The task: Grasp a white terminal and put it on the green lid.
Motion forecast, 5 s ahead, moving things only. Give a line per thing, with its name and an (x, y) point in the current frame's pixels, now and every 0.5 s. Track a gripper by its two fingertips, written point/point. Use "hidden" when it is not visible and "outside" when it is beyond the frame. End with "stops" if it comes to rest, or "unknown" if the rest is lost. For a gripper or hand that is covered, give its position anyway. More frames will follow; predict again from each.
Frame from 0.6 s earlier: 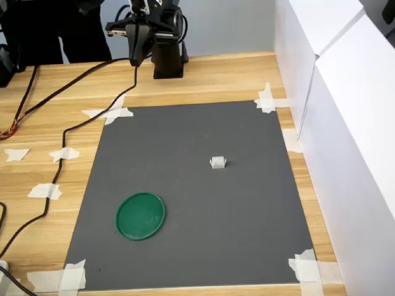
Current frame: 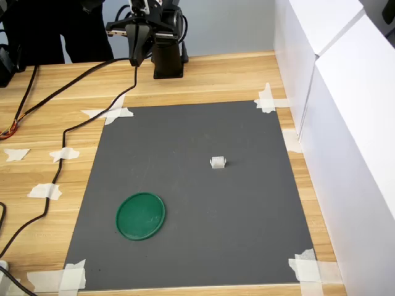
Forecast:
gripper: (136, 64)/(136, 64) (136, 64)/(136, 64) (137, 65)/(137, 65) (127, 52)/(127, 52) (125, 70)/(125, 70) (143, 88)/(139, 88) (188, 84)/(157, 100) (224, 116)/(195, 133) (225, 142)/(198, 158) (234, 150)/(207, 167) (235, 152)/(207, 168)

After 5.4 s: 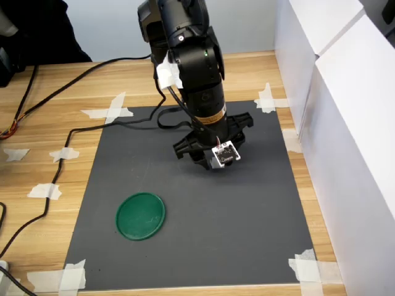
white terminal: (218, 162) (218, 162) (218, 162) (202, 168) (165, 181) (137, 194) (136, 207) (135, 210) stops
gripper: (233, 153)/(204, 166) (232, 156)/(204, 168) (230, 158)/(210, 167) (228, 157)/(212, 164) (182, 171)/(164, 176) (147, 195)/(129, 200) (149, 206)/(130, 210) (149, 207)/(127, 212) (153, 205)/(117, 214) (125, 184)/(111, 186) (100, 107)/(100, 107)

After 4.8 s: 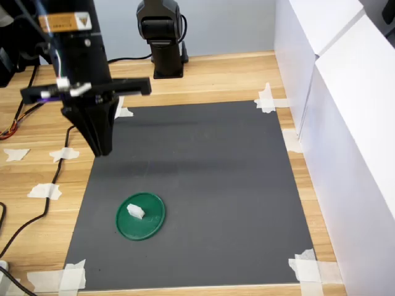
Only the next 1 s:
gripper: (104, 152)/(103, 152) (112, 72)/(112, 72) (131, 52)/(131, 52)

